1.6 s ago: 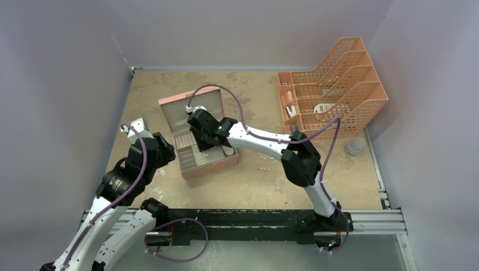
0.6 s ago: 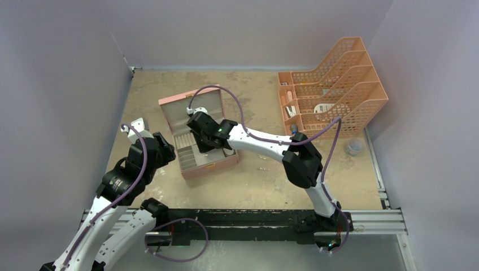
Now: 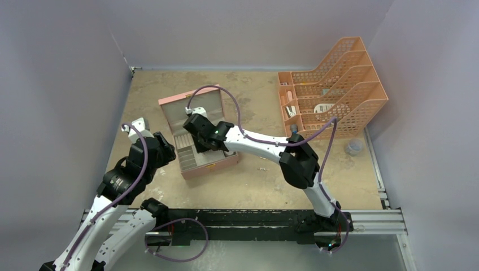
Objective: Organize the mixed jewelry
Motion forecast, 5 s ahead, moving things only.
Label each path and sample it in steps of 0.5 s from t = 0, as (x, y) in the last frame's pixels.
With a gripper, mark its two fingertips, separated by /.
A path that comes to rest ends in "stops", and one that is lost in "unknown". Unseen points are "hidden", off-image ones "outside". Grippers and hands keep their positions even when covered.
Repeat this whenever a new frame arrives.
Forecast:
pink jewelry box: (198, 133) (198, 133) (198, 133) (201, 131) (206, 127) stops
robot's left gripper: (161, 151)/(172, 146) (165, 152)/(175, 147) (176, 164)/(191, 157) (184, 168)/(197, 162) (204, 167)/(212, 165) (178, 151)/(190, 146) (150, 148)/(163, 140) stops
robot's right gripper: (200, 146)/(200, 146) (204, 143)/(204, 143) (216, 136)/(216, 136) (222, 135)/(222, 135) (228, 140)/(228, 140) (223, 145)/(223, 145) (217, 146)/(217, 146) stops

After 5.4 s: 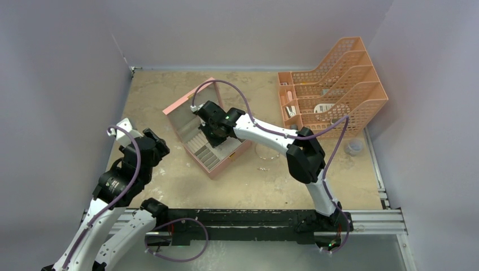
robot's left gripper: (149, 148)/(163, 140) (150, 148)/(163, 140) (151, 148)/(164, 140) (174, 146)/(188, 141) (206, 138)/(215, 133) (214, 134)/(217, 131) (214, 133)/(215, 131) (214, 133)/(215, 132) (215, 131)/(215, 130) (219, 130)/(219, 129) (218, 127)/(218, 126)
robot's right gripper: (214, 144)/(214, 144) (213, 143)/(213, 143) (215, 144)/(215, 144) (217, 140)/(217, 140) (217, 133)/(217, 133) (216, 134)/(216, 134) (217, 135)/(217, 135) (217, 135)/(217, 134) (226, 135)/(232, 123) (225, 132)/(232, 116) (224, 135)/(228, 121)

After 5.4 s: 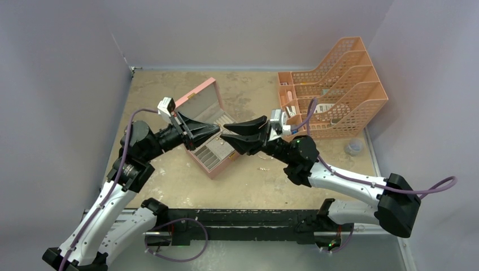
robot's left gripper: (219, 127)/(219, 126) (219, 128)/(218, 127) (218, 128)/(218, 127) (217, 128)/(217, 127) (216, 127)/(216, 126) (209, 129)/(209, 127) (191, 150)/(198, 145) (191, 156)/(198, 151) stops
robot's right gripper: (221, 134)/(224, 125) (220, 133)/(221, 130) (218, 131)/(219, 130) (218, 130)/(218, 130) (219, 132)/(220, 129) (223, 133)/(226, 128) (232, 165)/(240, 161) (237, 180)/(241, 178) (237, 182)/(239, 181) (236, 181)/(236, 181) (231, 176)/(231, 176)

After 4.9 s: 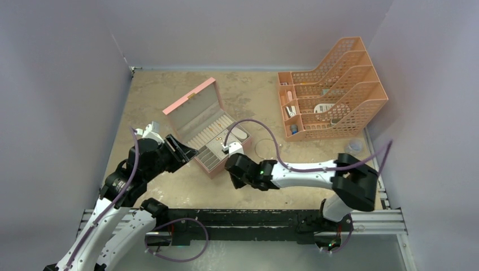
small earring: hidden (228, 158) (225, 157) (219, 155) (231, 156) (249, 178) (245, 182) hidden hidden (242, 179) (233, 169)
robot's left gripper: (190, 156)/(197, 151) (200, 160)/(208, 155) (212, 153)/(217, 151) (211, 151)/(216, 149) (208, 154)/(215, 149) (208, 158)/(215, 153) (207, 162)/(215, 156) (206, 162)/(213, 157) (205, 162)/(213, 157) (212, 171)/(219, 166) (221, 169)/(225, 166)
robot's right gripper: (233, 179)/(233, 179) (230, 163)/(230, 163) (227, 160)/(227, 160) (222, 153)/(222, 153) (232, 154)/(232, 154) (248, 175)/(248, 175) (247, 180)/(252, 179) (247, 178)/(249, 177) (248, 181)/(248, 181) (242, 175)/(242, 175) (234, 166)/(234, 166)

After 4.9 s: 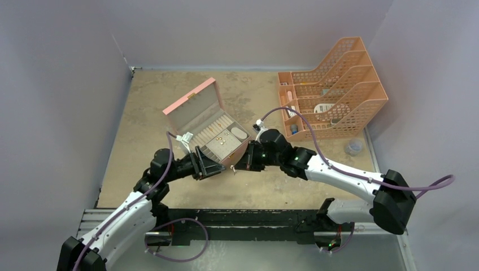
robot's left gripper: (221, 170)/(225, 167) (225, 164)/(227, 163) (227, 165)/(227, 165) (226, 163)/(227, 162) (227, 162)/(227, 162) (229, 163)/(229, 163) (229, 168)/(229, 168) (229, 168)/(229, 168) (228, 165)/(228, 165) (227, 164)/(229, 164) (212, 158)/(218, 157)
robot's right gripper: (235, 167)/(235, 167) (231, 166)/(231, 166) (230, 167)/(230, 167) (230, 162)/(231, 162) (235, 159)/(242, 155) (235, 170)/(238, 160) (231, 173)/(233, 161) (230, 172)/(230, 169) (231, 164)/(232, 164) (232, 164)/(232, 164) (234, 173)/(234, 173)

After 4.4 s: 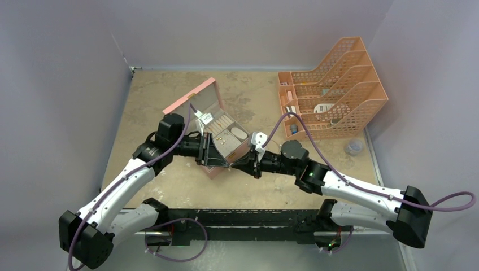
small earring: (230, 167) hidden hidden hidden (254, 193) stops
robot's left gripper: (227, 164)/(229, 164) (214, 158)/(220, 157) (209, 160)/(215, 159) stops
robot's right gripper: (232, 164)/(232, 164) (232, 170)/(232, 170) (251, 186)/(251, 186) (254, 191)/(255, 191) (250, 183)/(255, 182) (251, 183)/(254, 182) (249, 186)/(251, 185) stops

